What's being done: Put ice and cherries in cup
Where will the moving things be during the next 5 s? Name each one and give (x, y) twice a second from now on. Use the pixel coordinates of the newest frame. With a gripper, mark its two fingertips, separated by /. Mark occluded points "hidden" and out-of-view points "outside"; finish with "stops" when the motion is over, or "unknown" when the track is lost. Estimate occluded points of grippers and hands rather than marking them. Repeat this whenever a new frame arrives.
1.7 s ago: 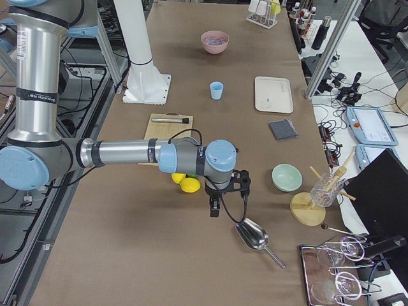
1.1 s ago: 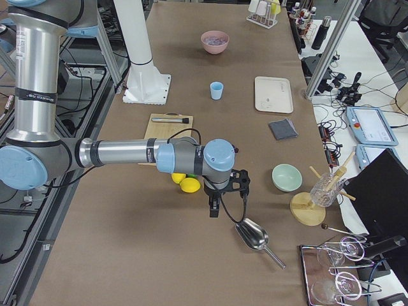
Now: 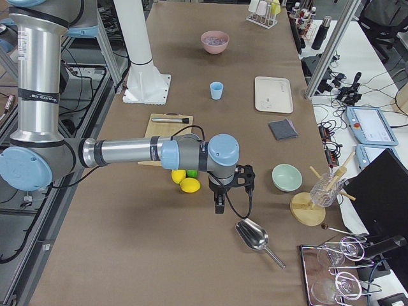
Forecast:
robot's left gripper: outside outside outside outside outside outside/(230, 3) (230, 15)/(226, 19) (226, 28)/(221, 33) (225, 37)/(221, 41) (226, 40)/(223, 44) (227, 41)/(223, 45)

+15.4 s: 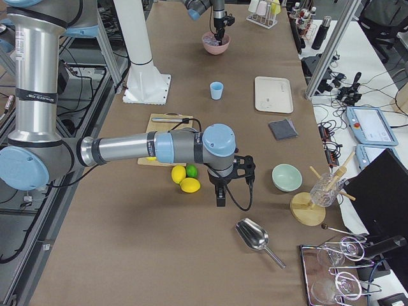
robot's left gripper: (220, 47)/(219, 48) (219, 44)/(218, 45) (222, 37)/(218, 40) (222, 38)/(219, 41) (222, 39)/(220, 43) (220, 42)/(218, 46) (218, 42)/(217, 46) stops
robot's right gripper: (221, 180)/(221, 202) (220, 180)/(221, 202) (221, 178)/(221, 200) (220, 177)/(220, 200) (217, 179)/(217, 202) (215, 180)/(215, 203) (213, 181)/(213, 204) (213, 181)/(213, 204) stops

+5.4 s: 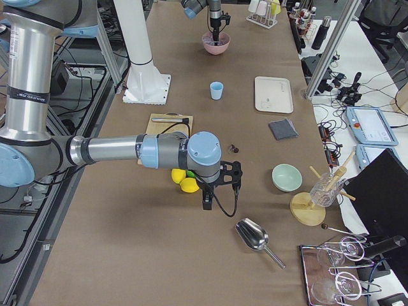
clear ice cube: (216, 45) (218, 40) (221, 36) (223, 31) (220, 46) (216, 63) (212, 78) hidden hidden hidden hidden
robot's left gripper: (216, 45)/(215, 48) (217, 44)/(216, 46) (216, 37)/(215, 40) (222, 32)/(221, 34) (223, 47)/(222, 49) (213, 72)/(212, 74) (213, 79)/(212, 81) (215, 84)/(214, 87) (215, 82)/(214, 86) (217, 68)/(216, 72) (224, 41)/(222, 46)
robot's right gripper: (210, 182)/(209, 205) (209, 180)/(208, 204) (209, 180)/(208, 203) (209, 179)/(208, 202) (210, 178)/(209, 201) (210, 178)/(209, 201) (210, 177)/(210, 200) (211, 176)/(210, 199) stops

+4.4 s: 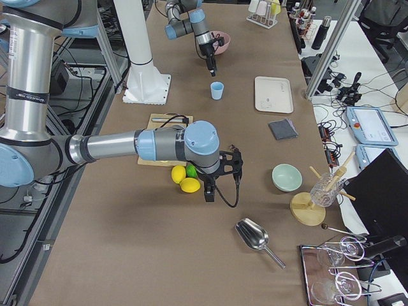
robot's left gripper: (216, 73)/(214, 78) (224, 45)/(222, 50) (219, 33)/(217, 38) (213, 31)/(211, 35) (211, 34)/(209, 38) (211, 38)/(209, 42) (208, 41)/(207, 45) stops

